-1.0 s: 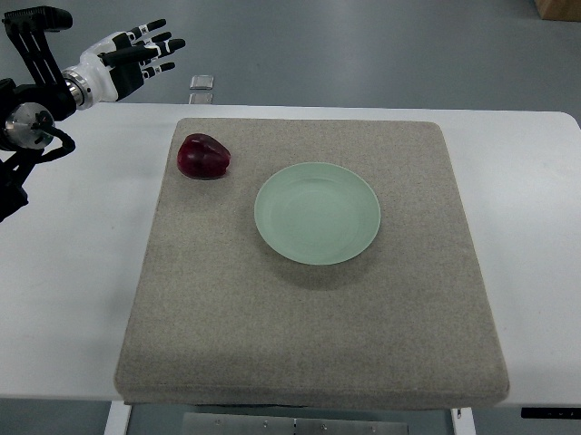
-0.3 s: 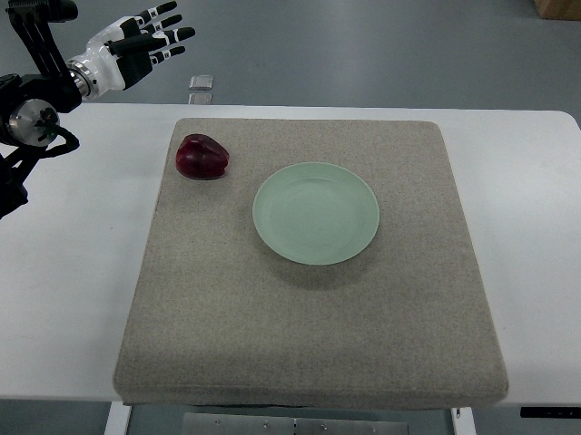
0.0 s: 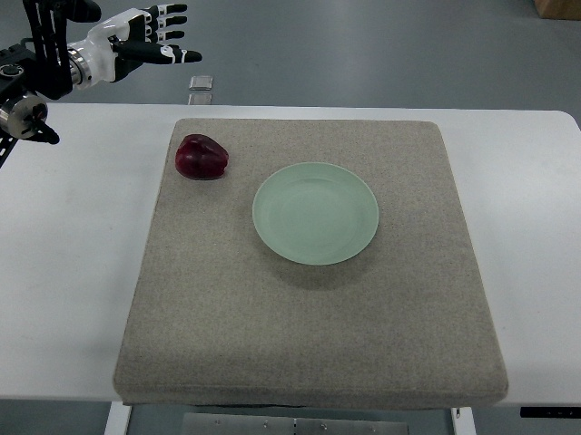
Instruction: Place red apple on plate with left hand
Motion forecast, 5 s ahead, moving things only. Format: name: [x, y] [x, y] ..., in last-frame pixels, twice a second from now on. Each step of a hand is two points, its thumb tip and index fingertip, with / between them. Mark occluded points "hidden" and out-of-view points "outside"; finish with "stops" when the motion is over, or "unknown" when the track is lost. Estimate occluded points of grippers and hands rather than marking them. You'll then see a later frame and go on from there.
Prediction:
dark red apple: [202, 157] [202, 157] [202, 157] [202, 157] [202, 157] [204, 156] [251, 177] [294, 191] [300, 200] [300, 204] [301, 211]
black and white robot hand: [201, 57]/[186, 7] [193, 130]/[215, 63] [185, 174]/[222, 118] [193, 181]/[231, 128] [197, 187]/[231, 144] [199, 184]/[228, 148] [241, 206]/[282, 171] [283, 218]/[324, 184] [290, 227]/[330, 193] [290, 231]/[330, 199] [284, 221]/[335, 171]

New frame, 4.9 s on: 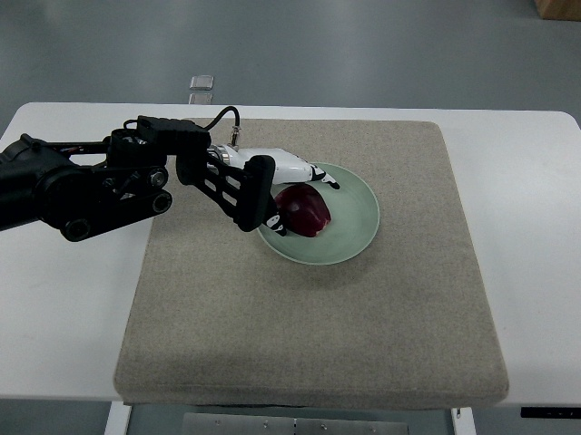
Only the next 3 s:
black and white robot hand: [284, 234]/[339, 188] [284, 167]/[320, 101] [261, 99]/[266, 37] [212, 54]/[203, 18] [177, 38]/[168, 23] stops

